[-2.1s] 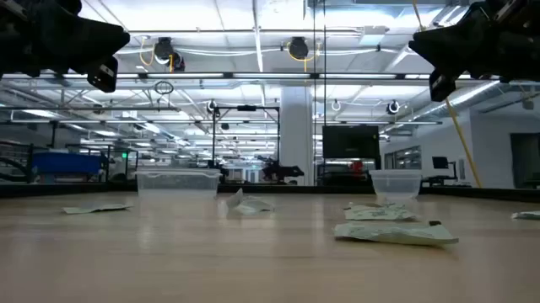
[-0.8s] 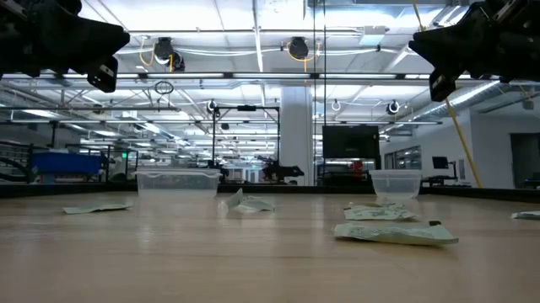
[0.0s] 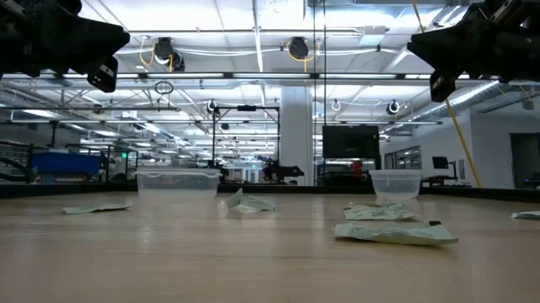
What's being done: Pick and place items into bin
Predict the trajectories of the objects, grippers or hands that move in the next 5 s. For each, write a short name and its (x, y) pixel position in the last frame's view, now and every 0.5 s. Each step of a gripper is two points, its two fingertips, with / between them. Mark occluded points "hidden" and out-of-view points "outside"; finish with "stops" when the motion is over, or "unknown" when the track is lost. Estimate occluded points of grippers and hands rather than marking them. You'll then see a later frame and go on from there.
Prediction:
robot's left gripper: (127, 34)/(122, 29) (129, 31)/(124, 26) (132, 17)/(127, 12) (130, 6)/outside stops
robot's right gripper: (410, 46)/(408, 51) (427, 11)/(423, 17) outside (359, 102)/(353, 101) (379, 164)/(375, 155) (374, 211)/(372, 194) (377, 211)/(377, 201) (378, 210)/(378, 205) (379, 208)/(379, 207) (372, 184)/(372, 184) (376, 165)/(376, 165)

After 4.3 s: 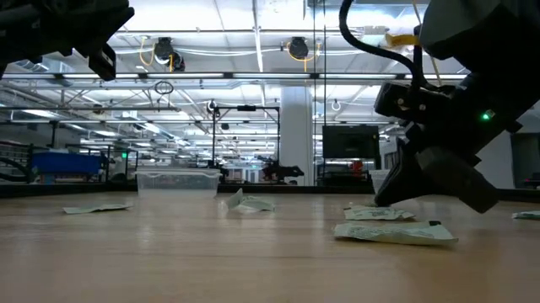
small pale green packet: (381, 204) (381, 203) (380, 202) (379, 198) (377, 175) (375, 153) (375, 138) (379, 154) (383, 171) (383, 187) (382, 193)
round clear plastic tub: (396, 184) (396, 184) (396, 184) (396, 184) (396, 184) (396, 184) (396, 184) (396, 184) (396, 184) (386, 184) (383, 183)
robot's left gripper: (131, 7)/(127, 0) (131, 7)/(127, 0) (131, 7)/(127, 0) (135, 11)/(131, 5) (135, 12)/(131, 6) (135, 13)/(131, 7) (135, 13)/(131, 7) (135, 13)/(131, 7) (135, 13)/(131, 7) (134, 10)/(130, 4) outside
robot's right gripper: (377, 201)/(377, 201) (367, 154)/(367, 154) (380, 187)/(379, 180) (379, 208)/(378, 201) (374, 210)/(374, 209) (361, 178)/(361, 178) (379, 139)/(379, 139) (389, 163)/(389, 163) (386, 169)/(388, 168) (371, 169)/(380, 168) (362, 135)/(369, 136)

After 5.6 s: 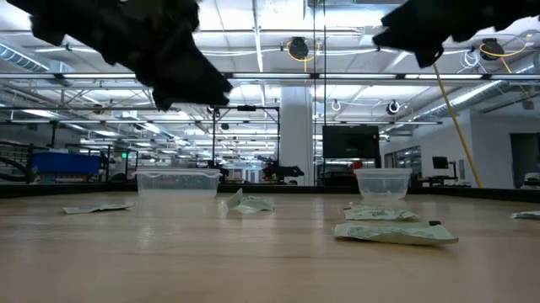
crumpled pale green packet: (249, 203) (249, 203) (249, 203) (249, 203) (250, 203) (254, 204) (257, 204) (253, 203) (217, 158) (191, 153) (182, 165)
robot's left gripper: (233, 107)/(237, 94) (232, 184)/(244, 173) (234, 188)/(245, 174) (234, 189)/(244, 174) (239, 202)/(250, 189) (252, 215)/(265, 205) (250, 216)/(259, 209) (253, 214)/(253, 214) (223, 156)/(223, 156) (193, 140)/(194, 140) (189, 161)/(191, 162)
robot's right gripper: (380, 22)/(373, 38) outside outside outside outside outside outside outside outside stops

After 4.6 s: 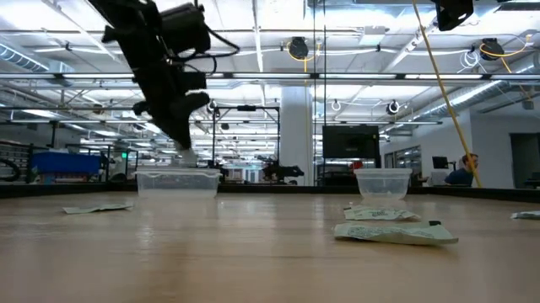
crumpled pale green packet: (186, 155) (180, 168) (174, 181) (170, 189) stops
robot's left gripper: (190, 148)/(191, 148) (193, 160)/(194, 160) (239, 100)/(240, 99) (258, 24)/(258, 21) (269, 29)/(270, 25) (269, 29)/(270, 25) (267, 33)/(268, 30) stops
robot's right gripper: outside outside outside outside/(394, 16) outside/(501, 40) outside outside outside outside outside (422, 99)/(422, 99)

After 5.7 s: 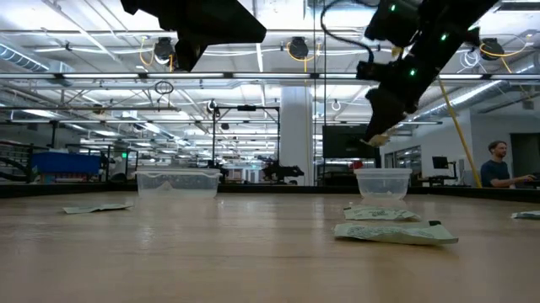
pale paper packet: (376, 140) (377, 157) (377, 173) (377, 190) stops
flat pale green packet: (381, 214) (381, 214) (381, 214) (381, 214) (381, 214) (381, 214) (384, 216) (378, 214) (340, 210) (288, 160) (226, 125)
robot's left gripper: (266, 35)/(267, 32) (267, 34)/(267, 31) (268, 62)/(269, 59) (298, 100)/(305, 86) (340, 176)/(355, 161) (348, 194)/(366, 190) (346, 219)/(363, 223) (354, 217)/(358, 218) (335, 211)/(337, 212) (293, 148)/(294, 148) (218, 98)/(218, 98)
robot's right gripper: (367, 141)/(367, 141) (369, 162)/(370, 162) (359, 155)/(364, 154) (363, 81)/(361, 91) outside outside outside outside outside stops

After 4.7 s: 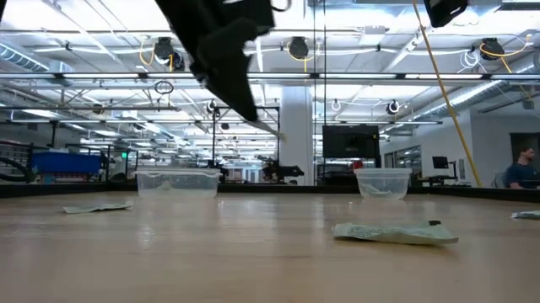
flat pale green packet: (264, 129) (201, 123) (175, 171) (181, 190) stops
flat pale green packet: (533, 215) (533, 215) (533, 215) (533, 215) (533, 215) (533, 215) (530, 215) (527, 215) (507, 207) (463, 186) (388, 148)
robot's left gripper: (258, 120)/(259, 120) (202, 114)/(203, 114) (177, 163)/(178, 164) (187, 161)/(197, 163) (255, 90)/(267, 76) outside outside outside outside outside outside
robot's right gripper: outside outside outside outside outside outside outside outside outside/(538, 223) (468, 178)/(468, 178) (389, 146)/(389, 146)

